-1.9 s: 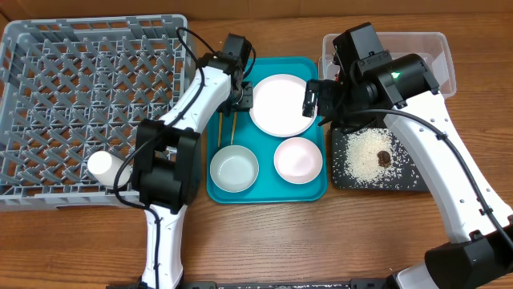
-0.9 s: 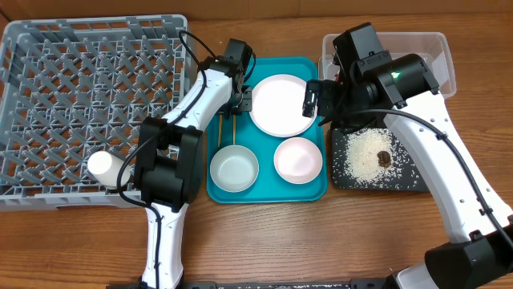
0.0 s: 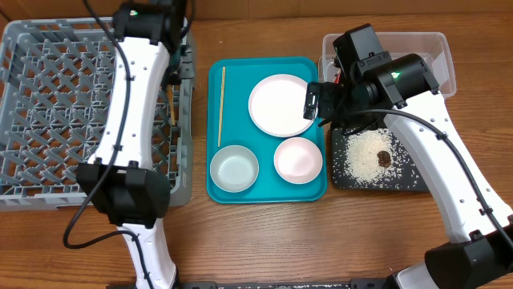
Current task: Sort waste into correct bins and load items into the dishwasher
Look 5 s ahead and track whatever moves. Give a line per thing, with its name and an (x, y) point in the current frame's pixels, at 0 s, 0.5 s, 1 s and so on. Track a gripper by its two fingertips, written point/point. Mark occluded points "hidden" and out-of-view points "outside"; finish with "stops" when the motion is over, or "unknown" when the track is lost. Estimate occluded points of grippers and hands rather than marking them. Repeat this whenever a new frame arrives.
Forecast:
wooden chopstick: (168, 83) (169, 99) (169, 116) (169, 119) (169, 119) (169, 119) hidden (169, 119) (169, 119) hidden (169, 119)
wooden chopstick: (221, 107) (221, 107) (221, 107) (221, 107) (223, 107) (217, 98) (191, 88) (170, 101) (170, 114) hidden (170, 114)
robot's left gripper: (168, 80)/(168, 80) (163, 106)/(166, 105) (173, 99)/(180, 99) (214, 83)/(230, 83) (219, 111)/(229, 111) (221, 115)/(222, 115) (173, 78)/(176, 78) (169, 113)/(170, 113) (162, 116)/(168, 116) (160, 108)/(172, 107) (217, 132)/(257, 135)
robot's right gripper: (307, 112)/(349, 119) (307, 112)/(349, 120) (307, 112)/(349, 120) (307, 112)/(349, 120) (307, 112)/(349, 120) (307, 113)/(349, 120) (307, 112)/(349, 120) (307, 113)/(349, 120) (307, 113)/(349, 120) (308, 115)/(350, 122) (366, 98)/(404, 120)

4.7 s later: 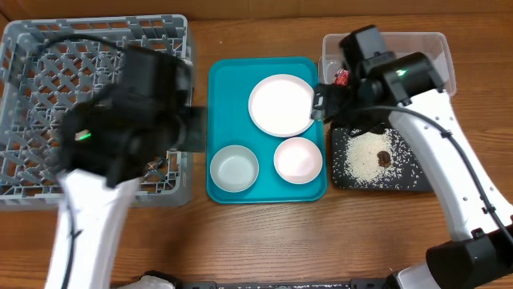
pink bowl: (298, 160) (298, 160) (298, 158) (286, 145) (230, 120) (136, 100) (107, 93) (118, 89) (128, 90) (137, 102) (145, 105)
robot's left gripper: (178, 126)/(213, 128) (241, 135)/(273, 137) (267, 155)/(281, 156) (270, 158)/(270, 158) (167, 112)/(167, 112) (95, 96)/(96, 96) (97, 97)/(97, 97) (106, 88)/(106, 88) (125, 88)/(129, 89) (129, 99)/(146, 104) (163, 89)/(184, 88)
robot's right gripper: (319, 113)/(361, 124) (361, 98)/(397, 120) stops

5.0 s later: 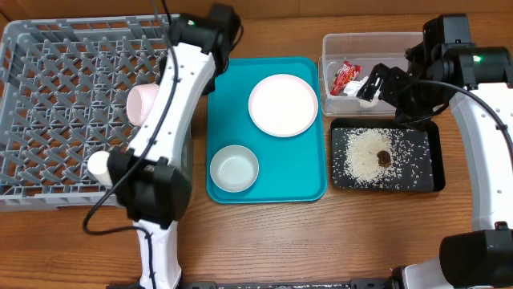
pale grey bowl: (234, 169) (234, 169) (237, 166) (232, 156) (163, 117) (93, 112) (49, 95) (55, 92) (67, 91) (85, 97) (101, 102)
robot's left gripper: (163, 89)/(184, 88) (198, 129)/(223, 130) (202, 166)/(223, 164) (217, 173)/(218, 173) (125, 133)/(125, 133) (46, 120)/(46, 120) (39, 103)/(40, 103) (42, 96)/(42, 96) (60, 95)/(61, 95) (76, 93)/(92, 96) (93, 88)/(126, 89)

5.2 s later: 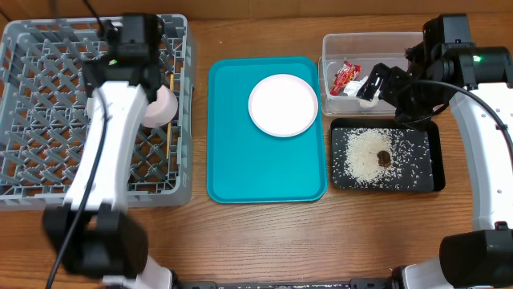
pale pink plate: (283, 105) (283, 105) (283, 105) (283, 105) (283, 105) (283, 105) (282, 106) (266, 98) (194, 71) (84, 36) (79, 32)
robot's left gripper: (87, 80)/(127, 75) (139, 96)/(146, 93) (75, 93)/(75, 93) (101, 97)/(101, 97) (129, 104)/(129, 104) (202, 80)/(231, 77) (239, 113)/(256, 109) (245, 121)/(246, 121) (129, 52)/(129, 52) (60, 56)/(60, 56) (62, 53)/(62, 53)

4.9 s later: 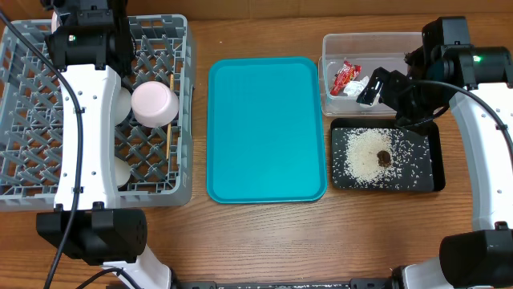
pale pink plate: (72, 32) (123, 29) (143, 36) (152, 41) (161, 46) stops
robot's left gripper: (58, 52)/(58, 52) (113, 47)/(113, 47) (125, 49)/(140, 48) (108, 48)/(153, 42) (66, 118)/(131, 102) (77, 146)/(138, 126) (83, 150)/(143, 130) stops
robot's right gripper: (359, 103)/(396, 124) (359, 103)/(396, 124) (359, 103)/(396, 124) (359, 103)/(396, 124) (379, 67)/(420, 84) (408, 100)/(455, 110) (406, 93)/(457, 98) (392, 111)/(445, 101) (376, 159)/(422, 150) (373, 162)/(419, 153) (367, 167)/(410, 160)

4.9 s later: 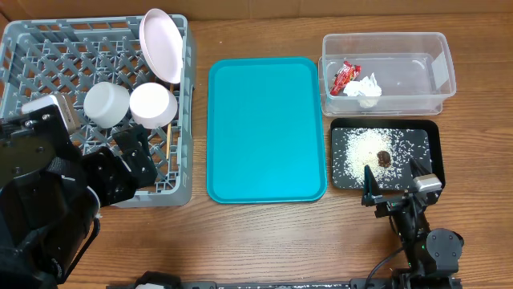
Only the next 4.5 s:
robot's left gripper: (83, 151)/(143, 130) (83, 151)/(143, 131) (67, 92)/(127, 76) (110, 137)/(163, 135) (132, 161)/(178, 162) (144, 166)/(187, 166) stops

